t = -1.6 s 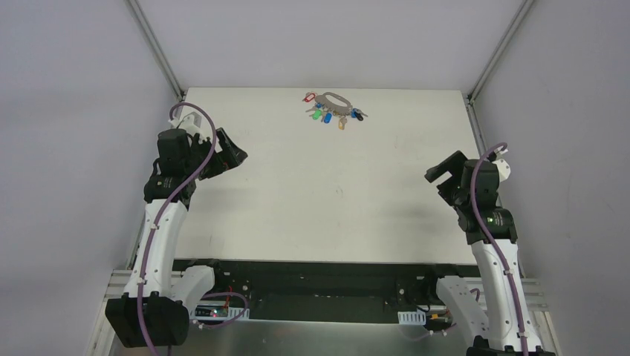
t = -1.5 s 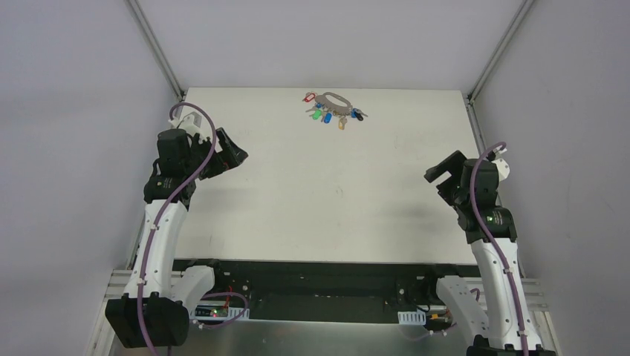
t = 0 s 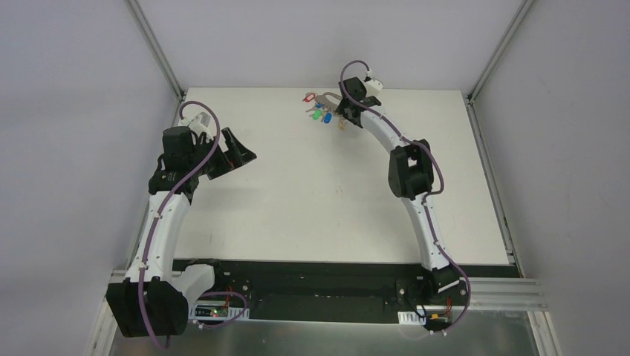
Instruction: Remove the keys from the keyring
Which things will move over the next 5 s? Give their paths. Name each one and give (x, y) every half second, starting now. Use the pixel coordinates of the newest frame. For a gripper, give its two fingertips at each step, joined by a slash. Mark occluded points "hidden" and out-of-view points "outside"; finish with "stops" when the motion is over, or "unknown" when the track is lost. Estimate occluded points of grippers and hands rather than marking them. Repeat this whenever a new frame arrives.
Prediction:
metal keyring with colorful tagged keys: (334, 106) (333, 112) (333, 119) (339, 137) (340, 139) (340, 139) (340, 139) (345, 143) (332, 182) (336, 188) (339, 188)
robot's left gripper: (234, 163)/(255, 153) (234, 163)/(255, 153) (234, 162)/(256, 152) (248, 166)/(267, 157) (292, 170)/(315, 167) (319, 159)/(336, 154) (332, 152)/(346, 149) (342, 152)/(343, 152) (321, 193)/(322, 193) (328, 193)/(329, 193) (332, 191)/(333, 191)
robot's right gripper: (346, 111)/(360, 120) (350, 107)/(356, 113) (357, 129)/(357, 129) (367, 168)/(367, 169) (377, 172)/(389, 177) (394, 167)/(408, 175) (398, 168)/(411, 175) (396, 169)/(410, 177) (384, 177)/(400, 186) (360, 188)/(373, 201) (347, 187)/(356, 204)

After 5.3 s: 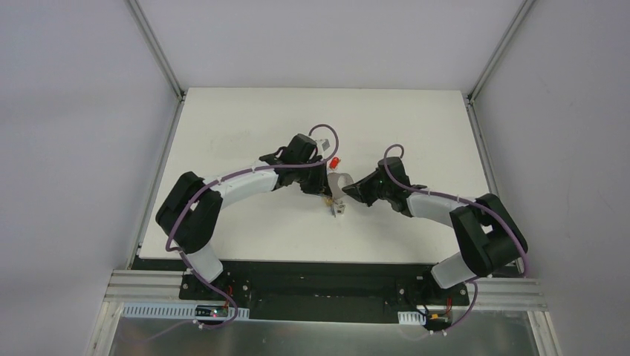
metal keyring with colorful tagged keys: (338, 187) (342, 181) (337, 179) (335, 191) (333, 200) (326, 193) (320, 184) (308, 161) (316, 157) (328, 176) (327, 186)
robot's left gripper: (332, 194)/(333, 194) (308, 188)/(326, 195) (298, 172)/(318, 182) (299, 166)/(316, 189) (316, 173)/(324, 199) (319, 196)/(319, 198) (307, 180)/(308, 181) (291, 158)/(293, 158) (312, 154)/(313, 154) (320, 172)/(321, 173) (318, 186)/(318, 188)
robot's right gripper: (344, 189)/(344, 190) (349, 178)/(349, 178) (347, 176)/(347, 175) (353, 189)/(354, 189) (344, 198)/(344, 197) (336, 197)/(340, 181) (343, 185)/(358, 170) (332, 190)/(343, 181) (319, 188)/(330, 177) (341, 188)/(351, 168) (343, 196)/(348, 175)

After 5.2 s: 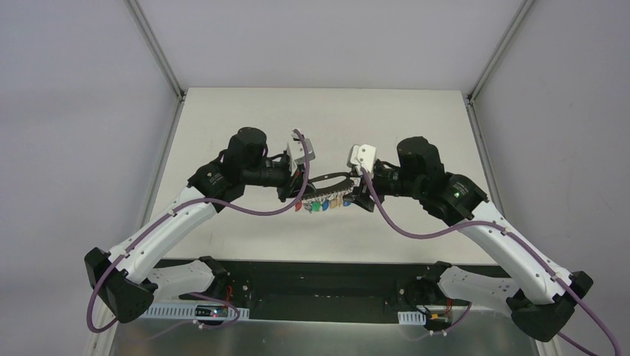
metal keyring with colorful tagged keys: (326, 189) (327, 196) (326, 200) (330, 197) (337, 187) (338, 179) (335, 181) (336, 181) (336, 183) (335, 183) (341, 192)
robot's left gripper: (317, 188)/(318, 189) (318, 192)/(318, 194) (318, 194)/(318, 196) (315, 187)/(316, 196) (298, 164)/(310, 187) (299, 164)/(311, 184) (305, 166)/(314, 185) (306, 169)/(310, 177) (306, 168)/(312, 181) (309, 174)/(310, 175) (306, 173)/(306, 175)
robot's right gripper: (344, 196)/(349, 174) (336, 192)/(340, 171) (329, 202)/(330, 188) (330, 199)/(330, 199) (341, 183)/(342, 182) (341, 179)/(341, 178) (337, 180)/(338, 180) (337, 180)/(337, 180) (336, 182)/(336, 182) (335, 183)/(336, 183) (344, 189)/(344, 189)

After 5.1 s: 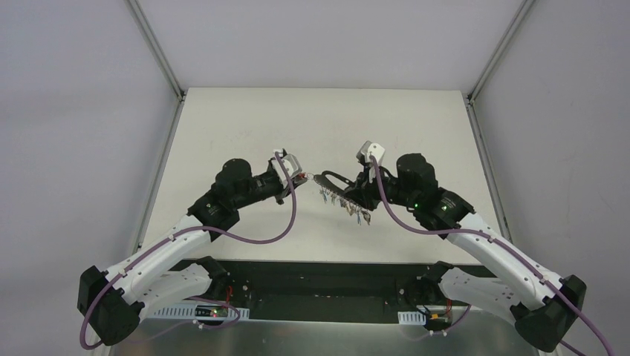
metal keyring with colorful tagged keys: (343, 194) (299, 196) (325, 204) (311, 208) (310, 204) (304, 195) (308, 188) (317, 186) stops
robot's left gripper: (306, 174)/(306, 176) (309, 184)/(310, 186) (312, 188)/(313, 190) (314, 192)/(314, 194) (305, 181)/(305, 183) (290, 165)/(290, 167) (300, 155)/(299, 157) (308, 151)/(308, 153) (313, 152)/(312, 154) (316, 148)/(315, 150) (322, 147)/(321, 149)
robot's right gripper: (343, 192)/(345, 189) (344, 199)/(349, 191) (326, 198)/(328, 192) (322, 199)/(322, 194) (324, 183)/(326, 178) (328, 173)/(330, 168) (321, 165)/(323, 159) (324, 163)/(325, 158) (323, 154)/(324, 149) (321, 170)/(322, 165) (320, 169)/(321, 164)

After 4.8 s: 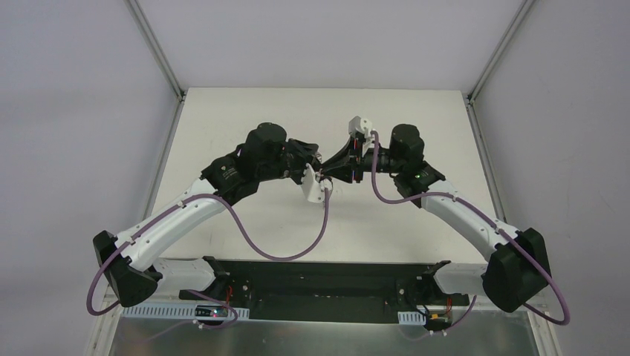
robot's right gripper: (321, 171)/(322, 165) (318, 167)/(319, 162) (315, 169)/(316, 161) (315, 165)/(315, 164) (320, 183)/(325, 170) (331, 168)/(336, 159) (321, 178)/(324, 167) (318, 175)/(321, 166) (315, 172)/(315, 171) (318, 173)/(318, 172) (323, 170)/(323, 170)

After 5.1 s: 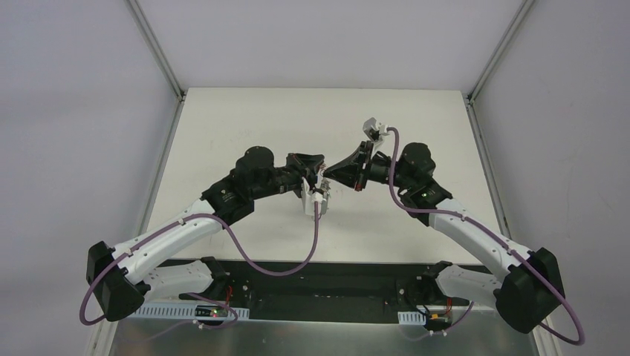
robot's right gripper: (325, 170)/(325, 170) (332, 166)/(332, 165) (334, 167)/(338, 162) (326, 182)/(329, 173) (317, 181)/(320, 171) (316, 175)/(319, 167) (315, 171)/(315, 171) (315, 175)/(317, 169) (311, 174)/(314, 165) (314, 167)/(318, 160) (313, 167)/(318, 159)

